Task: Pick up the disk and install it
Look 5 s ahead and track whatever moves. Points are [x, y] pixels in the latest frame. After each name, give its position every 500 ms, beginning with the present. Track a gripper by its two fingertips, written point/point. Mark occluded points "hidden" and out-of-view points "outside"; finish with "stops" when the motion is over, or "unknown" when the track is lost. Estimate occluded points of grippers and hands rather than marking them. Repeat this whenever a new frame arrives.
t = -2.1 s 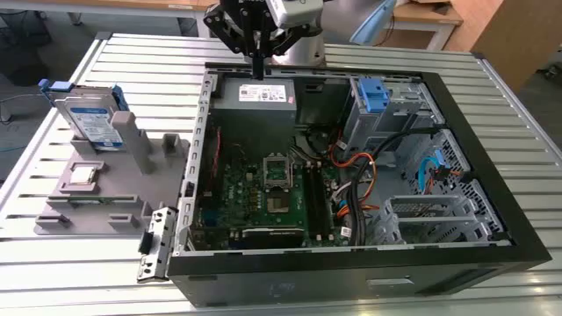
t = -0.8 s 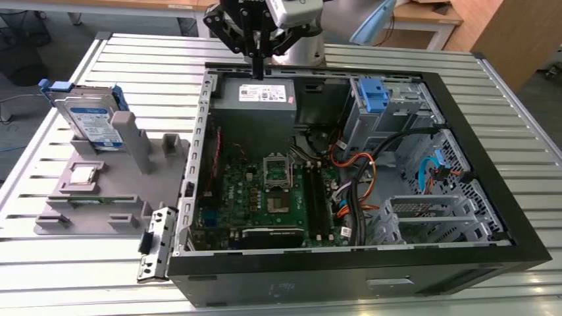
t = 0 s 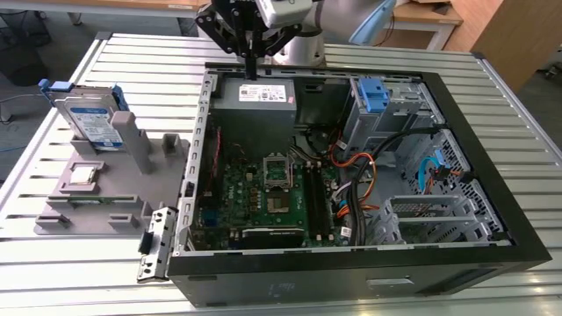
gripper: [253, 77]/[253, 77] [247, 77]/[247, 77] [242, 77]/[242, 77] [235, 77]/[235, 77] [231, 77]/[231, 77] [229, 77]/[229, 77] [224, 77]/[224, 77] [219, 77]/[219, 77] [214, 77]/[214, 77] [210, 77]/[210, 77] [207, 77]/[207, 77]

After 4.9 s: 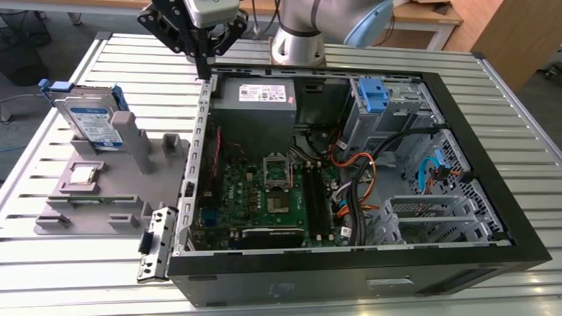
gripper: [208, 77]/[208, 77] [207, 77]/[207, 77] [207, 77]/[207, 77] [201, 77]/[201, 77] [191, 77]/[191, 77] [181, 77]/[181, 77] [170, 77]/[170, 77] [160, 77]/[160, 77] [153, 78]/[153, 78] stops

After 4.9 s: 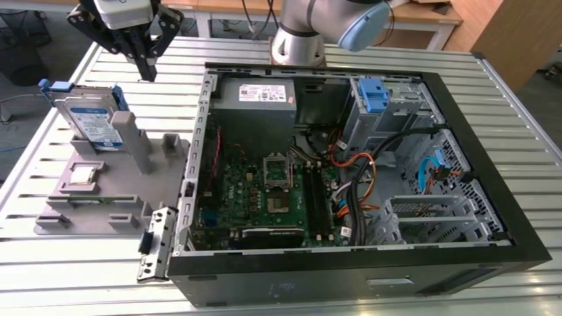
gripper: [152, 78]/[152, 78] [152, 78]/[152, 78] [147, 78]/[147, 78] [138, 78]/[138, 78] [128, 78]/[128, 78] [117, 78]/[117, 78] [112, 80]/[112, 80] [110, 83]/[110, 83] [109, 86]/[109, 86] stops

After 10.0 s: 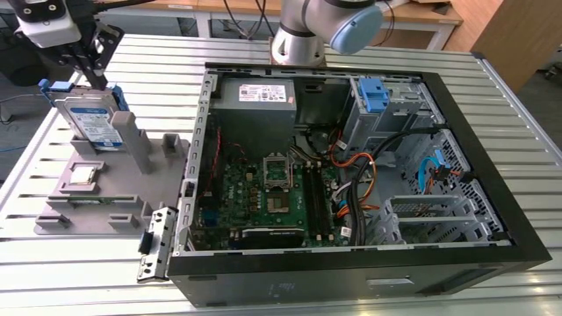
gripper: [102, 87]/[102, 87] [99, 87]/[99, 87] [94, 87]/[94, 87] [90, 86]/[90, 86] [87, 86]/[87, 86] [83, 86]/[83, 86] stops

